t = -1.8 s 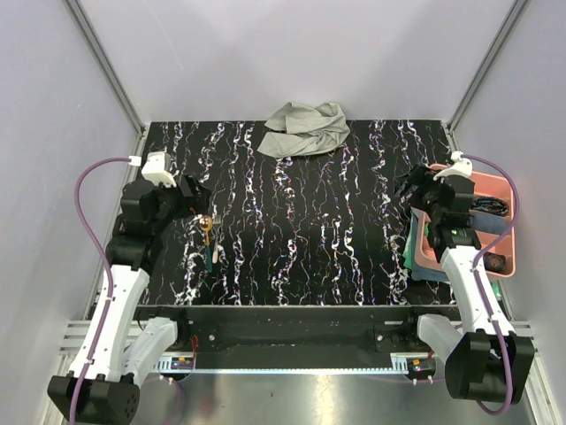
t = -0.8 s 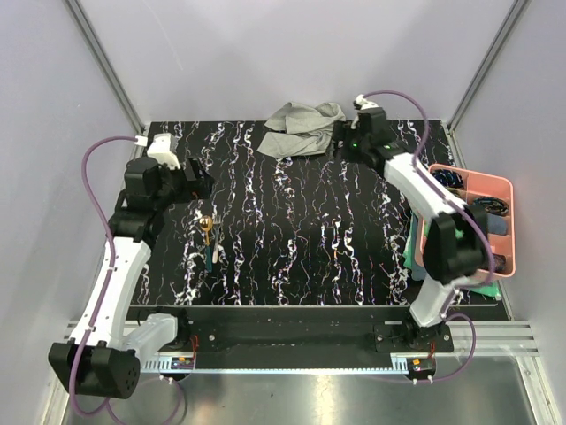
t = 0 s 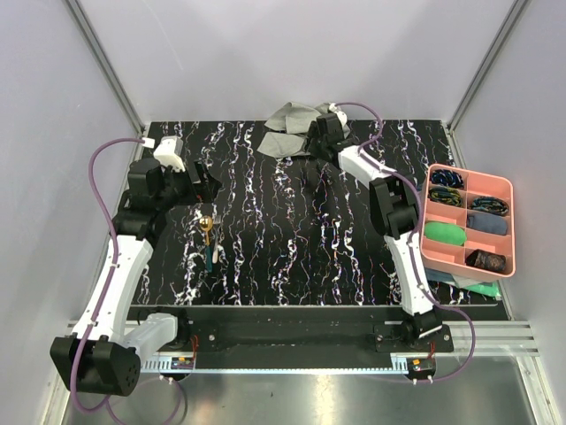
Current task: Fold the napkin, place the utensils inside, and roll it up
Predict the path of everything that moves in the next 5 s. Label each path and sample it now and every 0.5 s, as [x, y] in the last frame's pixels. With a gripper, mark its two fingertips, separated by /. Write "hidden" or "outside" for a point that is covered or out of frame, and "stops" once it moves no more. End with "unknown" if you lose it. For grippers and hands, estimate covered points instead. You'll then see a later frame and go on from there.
grey cloth napkin: [306, 129] [306, 129] [308, 141] [321, 186] [325, 200] [325, 200] [325, 200] [321, 200] [315, 201] [304, 198] [292, 194]
robot's left gripper: [191, 184]/[220, 183] [194, 185]/[222, 184] [198, 185]/[226, 185] [226, 211]/[251, 208] [263, 207]/[278, 202] [274, 198]/[284, 191] [279, 195]/[284, 192] [280, 190]/[280, 190] [253, 178]/[253, 178] [242, 179]/[242, 179] [204, 161]/[204, 161]
robot's right gripper: [303, 147]/[318, 153] [309, 146]/[317, 149] [321, 163]/[321, 163] [348, 216]/[348, 216] [346, 206]/[362, 208] [344, 208]/[361, 210] [344, 205]/[361, 208] [340, 214]/[357, 217] [328, 237]/[342, 241] [330, 240]/[330, 240] [348, 169]/[348, 169]

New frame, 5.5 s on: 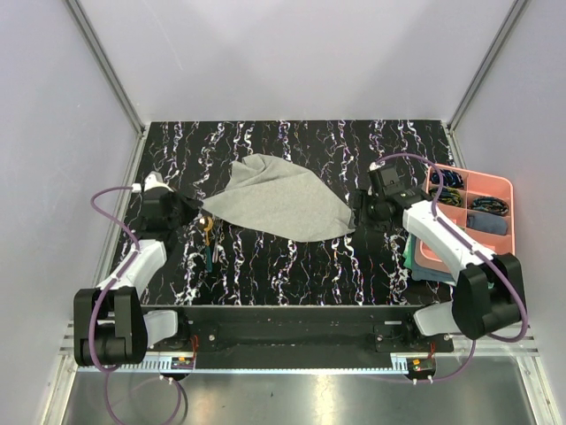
grey cloth napkin: [280, 200] [280, 200] [280, 200] [280, 200] [281, 201] [283, 204] [284, 206] [285, 204] [288, 183] [288, 177] [296, 210]
robot's left gripper: [200, 202]/[200, 202] [200, 202]/[200, 202] [201, 204]/[201, 204] [202, 204]/[202, 204] [202, 204]/[202, 204] [194, 179]/[194, 179] [164, 138]/[164, 138] [173, 119]/[173, 119] [159, 123]/[159, 123] [155, 95]/[155, 95] [212, 124]/[221, 117]
robot's right gripper: [350, 226]/[370, 229] [341, 213]/[356, 216] [332, 216]/[344, 218] [330, 220]/[338, 220] [333, 222]/[333, 222] [346, 172]/[346, 172] [395, 123]/[395, 123] [387, 113]/[387, 113] [406, 115]/[406, 115] [417, 85]/[417, 85] [373, 118]/[378, 118]

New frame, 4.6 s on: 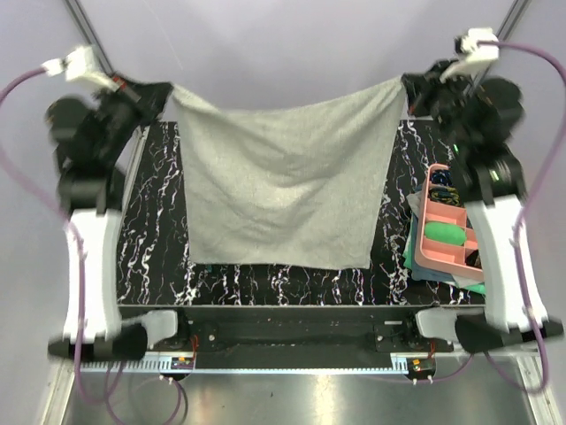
grey cloth napkin: [286, 182] [300, 222] [305, 215] [305, 215] [305, 215] [305, 215] [305, 215] [304, 218] stops
robot's left gripper: [170, 83]/[170, 83] [214, 136]/[229, 124] [221, 119]/[242, 110] [165, 159]/[194, 151] [150, 200]/[178, 186] stops
robot's right gripper: [407, 75]/[407, 75] [359, 126]/[375, 128] [345, 140]/[362, 142] [263, 228]/[276, 219] [226, 301]/[235, 288] [229, 296]/[236, 283] [230, 293]/[234, 286] [231, 292]/[231, 292] [233, 295]/[233, 295] [272, 243]/[272, 243] [260, 254]/[266, 248]

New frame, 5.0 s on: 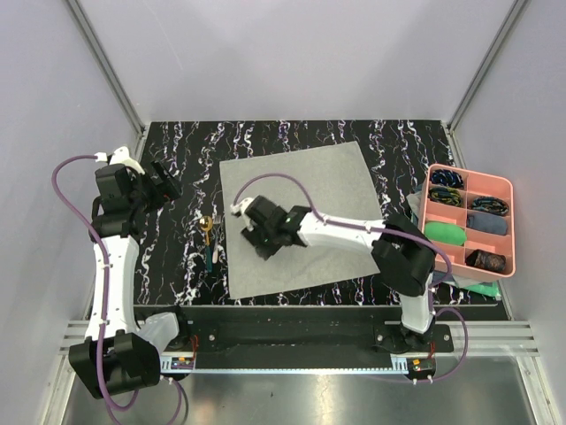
grey cloth napkin: [302, 220] [302, 220] [302, 220] [302, 220] [302, 220] [302, 220] [307, 215] [310, 212] [315, 208] stops
robot's right gripper: [260, 254]/[265, 248] [231, 293]/[240, 280] [225, 303]/[233, 289] [226, 303]/[233, 290] [231, 296]/[234, 292] [233, 292]/[233, 292] [271, 248]/[271, 248] [289, 221]/[289, 221] [310, 196]/[310, 196] [305, 202]/[310, 199] [302, 208]/[308, 205]

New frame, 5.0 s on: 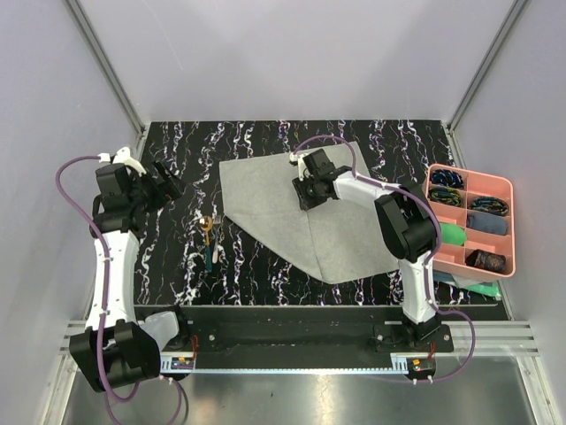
grey cloth napkin: [314, 209] [314, 209] [314, 209] [315, 208] [316, 207] [321, 201] [328, 193] [332, 186] [336, 181] [342, 177] [343, 177]
robot's right gripper: [302, 208]/[308, 205] [302, 209]/[309, 206] [302, 214]/[308, 211] [303, 216]/[306, 215] [308, 212]/[308, 212] [323, 180]/[323, 180] [341, 162]/[341, 162] [350, 150]/[350, 150] [356, 145]/[356, 145] [369, 141]/[369, 141] [372, 140]/[372, 140]

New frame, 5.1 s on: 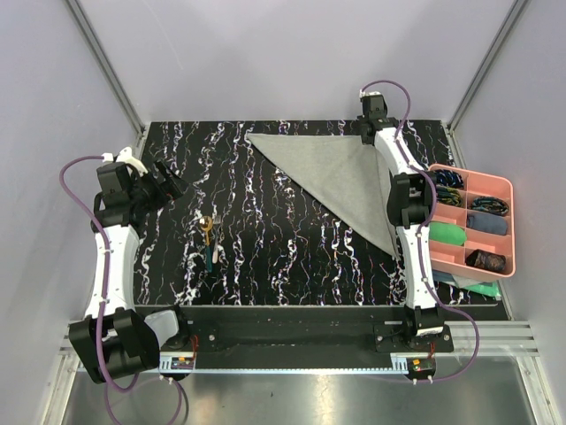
fork with pale handle: [216, 239] [216, 239] [216, 239] [216, 239] [216, 239] [216, 239] [216, 239] [222, 236] [246, 231] [283, 227] [309, 215]
robot's right gripper: [373, 139]/[373, 139] [382, 134]/[382, 134] [385, 127]/[385, 127] [369, 138]/[389, 135] [290, 166]/[308, 163] [220, 234]/[234, 229] [209, 233]/[223, 228] [218, 230]/[225, 226] [248, 222]/[248, 222] [283, 222]/[283, 222] [310, 202]/[310, 202]

